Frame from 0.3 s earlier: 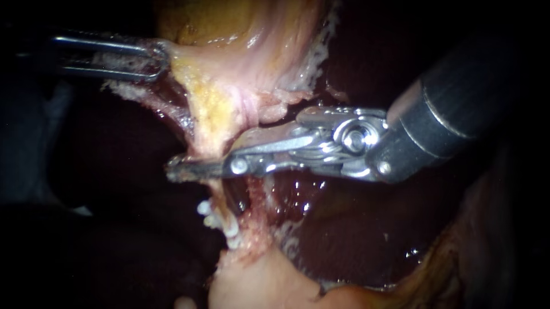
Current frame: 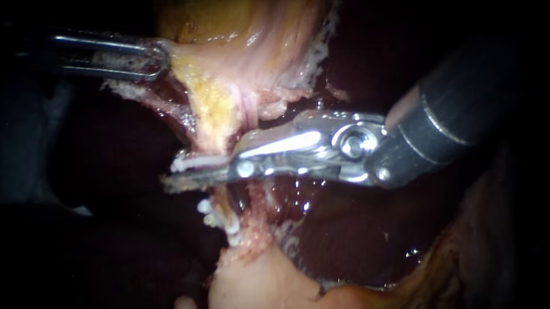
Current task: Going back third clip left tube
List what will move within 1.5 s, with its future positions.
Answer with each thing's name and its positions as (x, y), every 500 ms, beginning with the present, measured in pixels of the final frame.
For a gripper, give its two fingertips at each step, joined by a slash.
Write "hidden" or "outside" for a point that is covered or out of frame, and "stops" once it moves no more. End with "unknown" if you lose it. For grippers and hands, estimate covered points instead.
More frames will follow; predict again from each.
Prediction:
right gripper: (177, 158)/(163, 183) (197, 149)/(193, 199) (272, 144)/(272, 200) (317, 142)/(320, 200)

